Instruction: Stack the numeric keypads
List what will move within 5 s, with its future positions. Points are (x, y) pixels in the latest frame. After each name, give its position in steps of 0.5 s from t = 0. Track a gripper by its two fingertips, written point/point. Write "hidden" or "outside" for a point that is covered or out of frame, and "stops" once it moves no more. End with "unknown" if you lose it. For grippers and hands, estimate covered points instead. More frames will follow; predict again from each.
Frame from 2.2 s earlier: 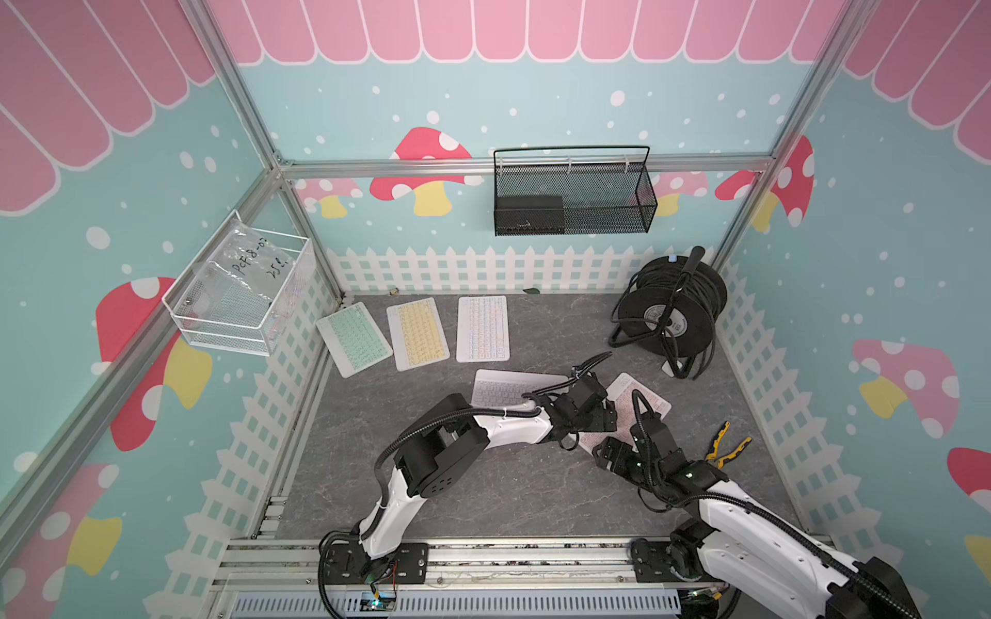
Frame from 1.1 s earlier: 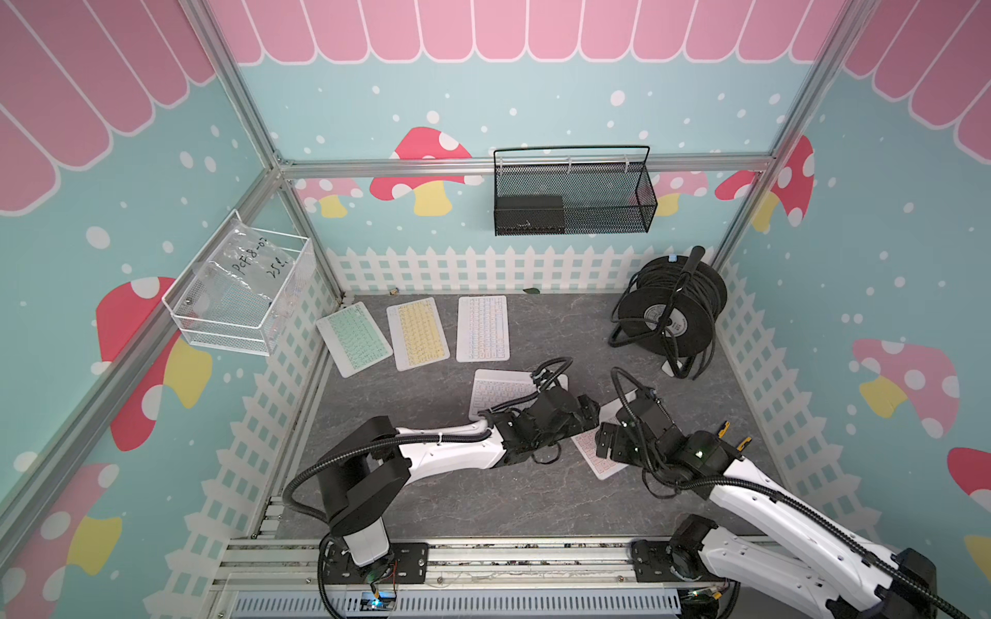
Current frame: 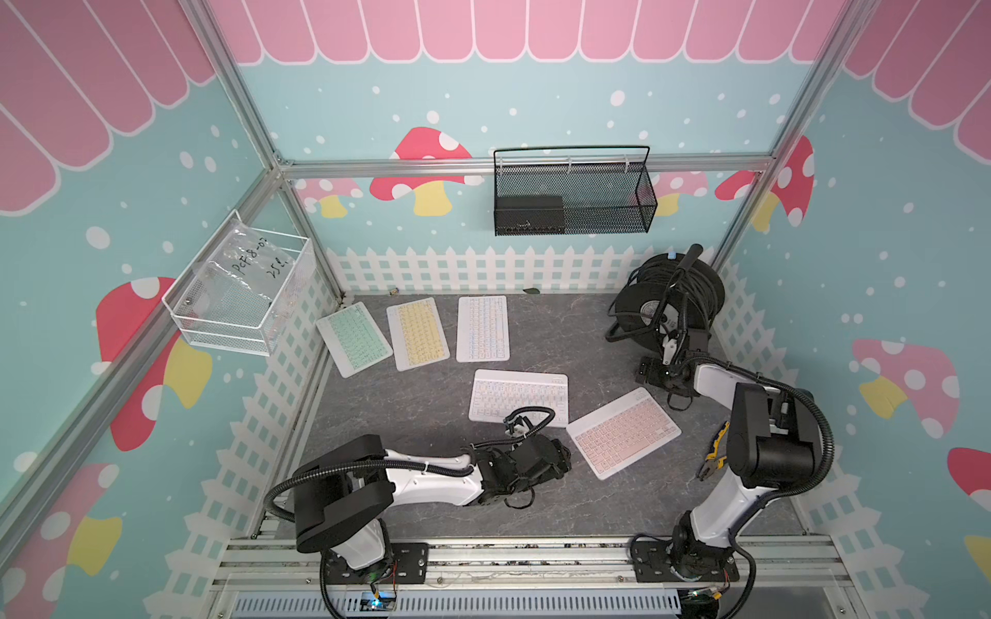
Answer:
pink keyboard: (622, 433) (622, 435) (612, 466) (612, 466) (605, 472) (599, 481) (601, 481) (585, 477) (569, 472) (553, 469) (539, 470)
robot's left gripper: (535, 468)/(569, 453) (539, 469)/(571, 453) (541, 477)/(574, 463) (568, 502)/(600, 485) (562, 488)/(592, 468) (552, 488)/(586, 473) (555, 519)/(592, 506) (561, 501)/(595, 483) (534, 463)/(567, 446) (490, 453)/(525, 438) (461, 441)/(498, 427)
robot's right gripper: (635, 373)/(666, 383) (618, 389)/(648, 395) (599, 412)/(631, 417) (603, 408)/(636, 412) (590, 419)/(623, 420) (583, 424)/(615, 427) (582, 418)/(614, 420) (584, 418)/(617, 420) (588, 425)/(623, 428) (557, 448)/(591, 452) (558, 465)/(594, 470)

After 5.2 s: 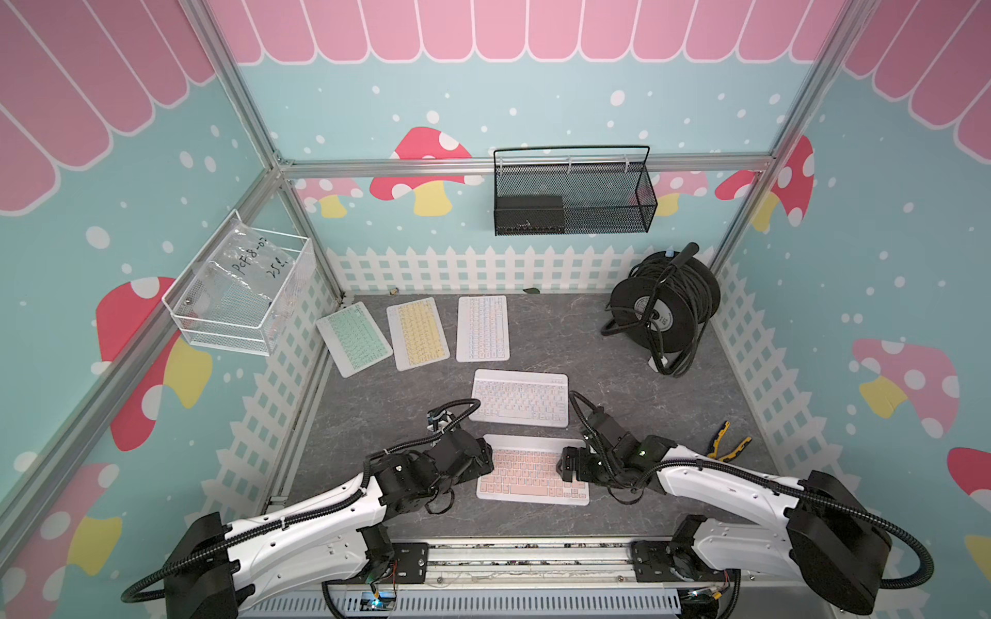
pink keyboard: (533, 470) (533, 470) (530, 467) (533, 462) (542, 453) (549, 449) (554, 446) (554, 446) (554, 446) (551, 440) (536, 406)
robot's left gripper: (452, 461)/(490, 449) (466, 471)/(504, 462) (475, 469)/(513, 464) (479, 468)/(515, 465) (486, 462)/(515, 454) (511, 435)/(524, 429) (514, 437)/(522, 430) (531, 447)/(542, 435) (524, 440)/(533, 438) (523, 444)/(525, 444) (502, 402)/(503, 401)
robot's right gripper: (558, 469)/(595, 475) (550, 475)/(587, 479) (545, 475)/(581, 480) (546, 470)/(582, 475) (554, 469)/(589, 475) (548, 467)/(579, 473) (551, 469)/(580, 476) (553, 469)/(581, 477) (555, 471)/(583, 480) (558, 466)/(587, 476) (575, 406)/(605, 420)

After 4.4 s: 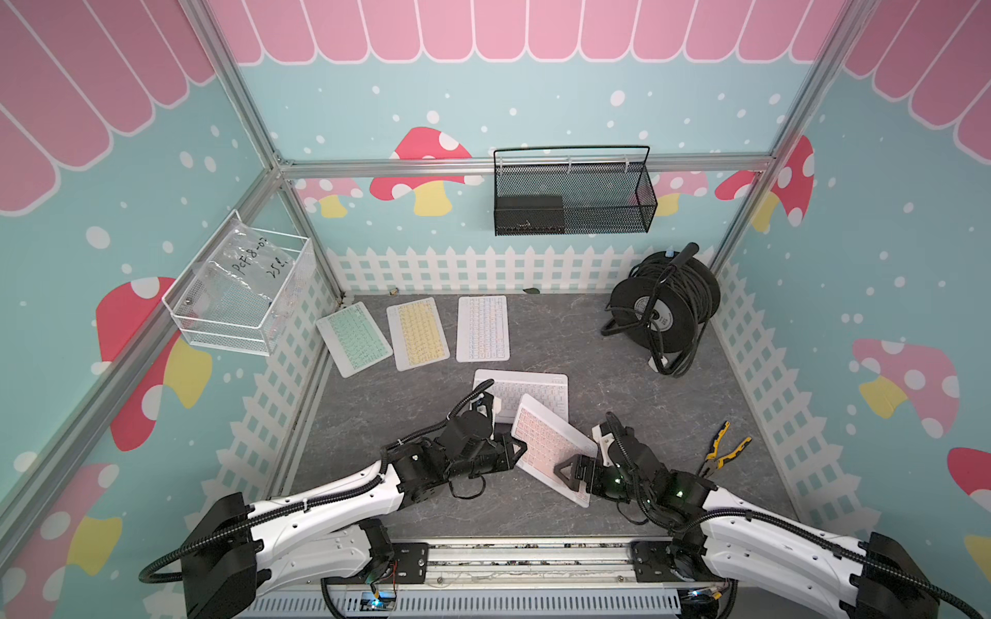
pink keyboard: (554, 449) (540, 415) (523, 384) (520, 383) (517, 381) (518, 386) (518, 393) stops
robot's left gripper: (523, 447)/(526, 447) (510, 417)/(512, 416) (493, 387)/(494, 387) (493, 386)/(493, 385) (488, 384)/(488, 382) (487, 392)/(487, 391) (482, 403)/(487, 396) (477, 413)/(488, 400) (477, 412)/(492, 400) (479, 412)/(496, 401) (470, 410)/(498, 394)
robot's right gripper: (556, 470)/(584, 479) (572, 417)/(601, 430) (568, 391)/(600, 403) (547, 388)/(576, 400) (544, 394)/(573, 406) stops

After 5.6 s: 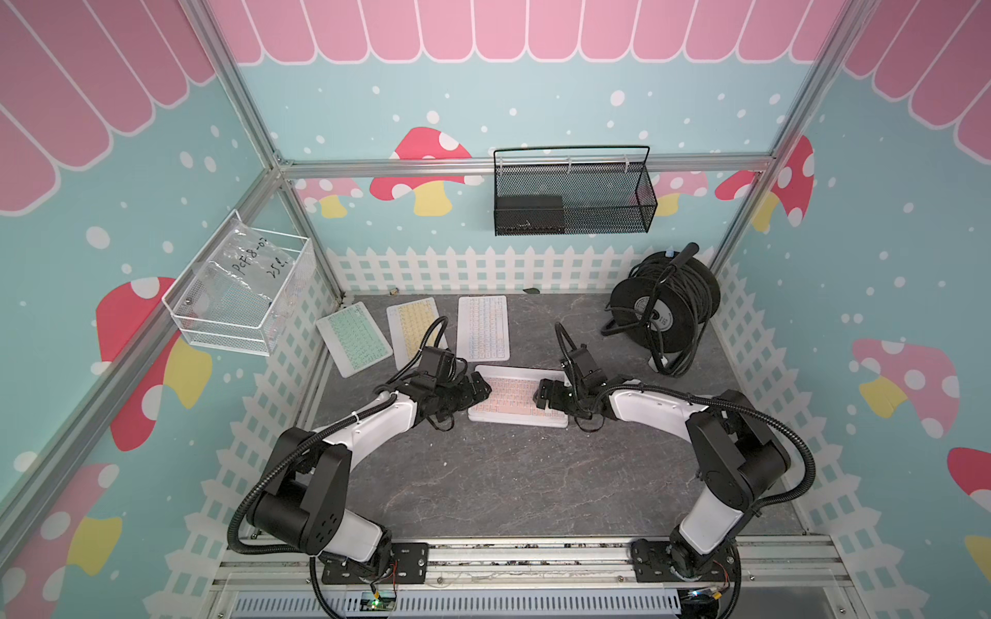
robot's left gripper: (460, 405)/(490, 390) (462, 405)/(492, 391) (471, 403)/(503, 392) (467, 404)/(500, 395) (468, 404)/(501, 395) (469, 406)/(502, 398) (470, 406)/(503, 396) (469, 410)/(502, 400) (463, 402)/(497, 393) (452, 345)/(485, 336) (451, 349)/(479, 336)
robot's right gripper: (535, 398)/(567, 406) (537, 396)/(571, 404) (533, 397)/(567, 403) (533, 400)/(568, 405) (532, 401)/(567, 406) (533, 401)/(568, 406) (533, 403)/(568, 408) (531, 405)/(567, 409) (537, 402)/(573, 406) (507, 325)/(542, 328) (499, 332)/(527, 337)

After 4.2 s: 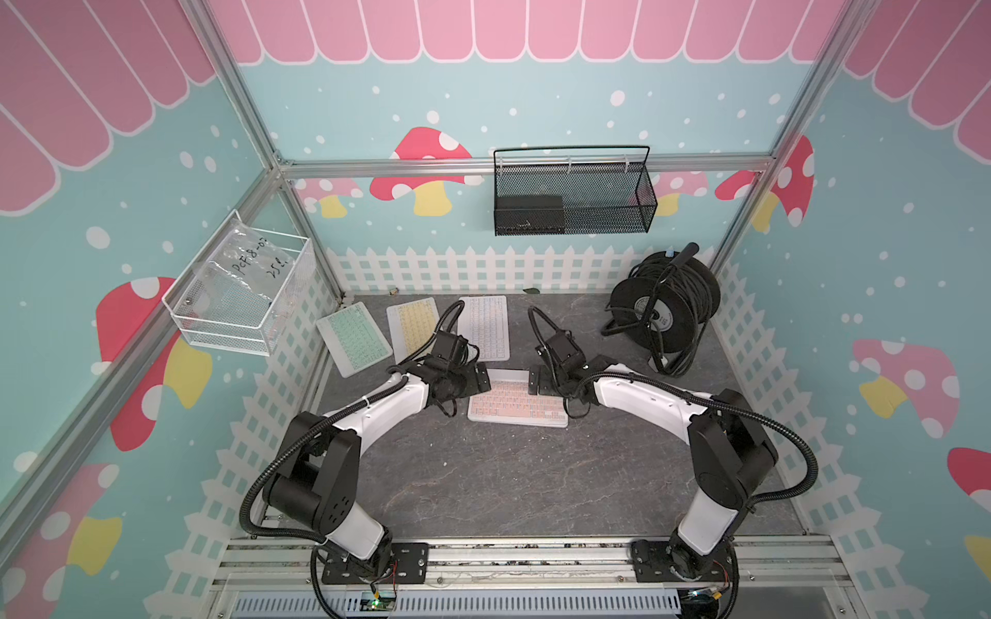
white keyboard: (483, 328) (484, 327) (484, 326) (485, 325) (494, 321) (501, 319) stops
robot's left gripper: (453, 389)/(488, 380) (451, 345)/(482, 334) (454, 346)/(481, 333) (462, 341)/(486, 327) (463, 335)/(484, 318) (482, 339)/(499, 321) (474, 341)/(495, 324) (477, 339)/(499, 328) (485, 336)/(502, 327) (493, 335)/(506, 322) (506, 294)/(512, 280)
robot's right gripper: (534, 380)/(572, 383) (501, 325)/(533, 328) (497, 328)/(524, 335) (490, 322)/(511, 333) (495, 320)/(511, 333) (478, 313)/(491, 326) (514, 291)/(539, 301) (517, 317)/(539, 324) stops

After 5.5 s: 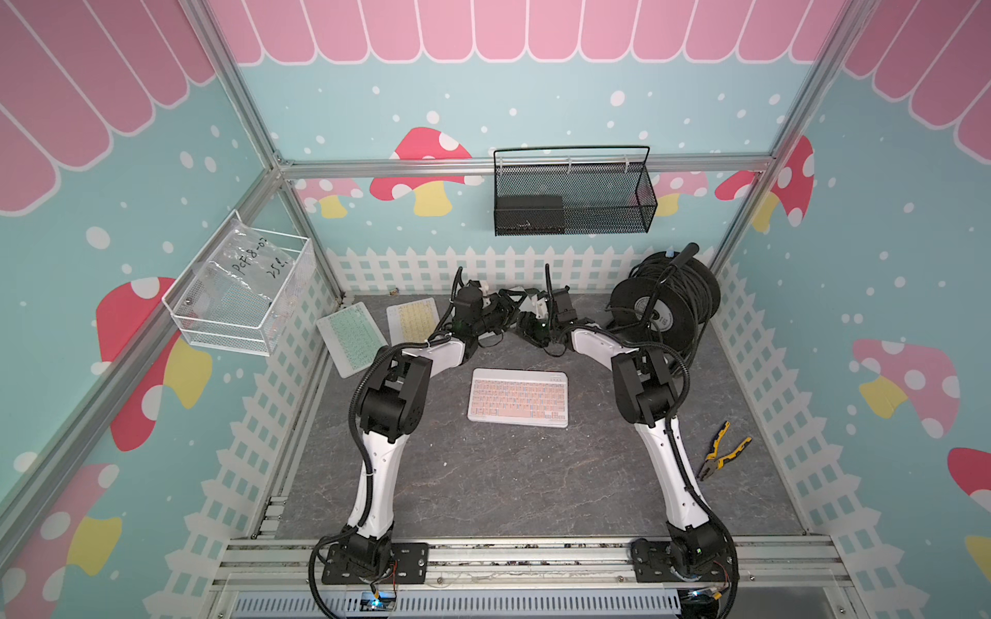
white keyboard: (509, 316) (502, 316) (496, 315) (497, 314) (502, 314) (514, 312) (525, 311) stops
robot's left gripper: (519, 308)/(525, 293) (467, 312)/(484, 295) (450, 334)/(471, 316) (457, 325)/(476, 308) (474, 325)/(487, 310) (497, 332)/(509, 317) (488, 335)/(502, 319) (487, 325)/(503, 311) (494, 321)/(511, 308) (496, 319)/(508, 306) (515, 327)/(525, 314)
robot's right gripper: (507, 326)/(520, 335) (510, 321)/(527, 329) (528, 299)/(551, 303) (516, 306)/(534, 309) (518, 318)/(532, 322) (509, 321)/(522, 328) (522, 311)/(537, 321) (551, 288)/(576, 294) (547, 299)/(569, 303) (549, 296)/(568, 301) (531, 307)/(539, 315)

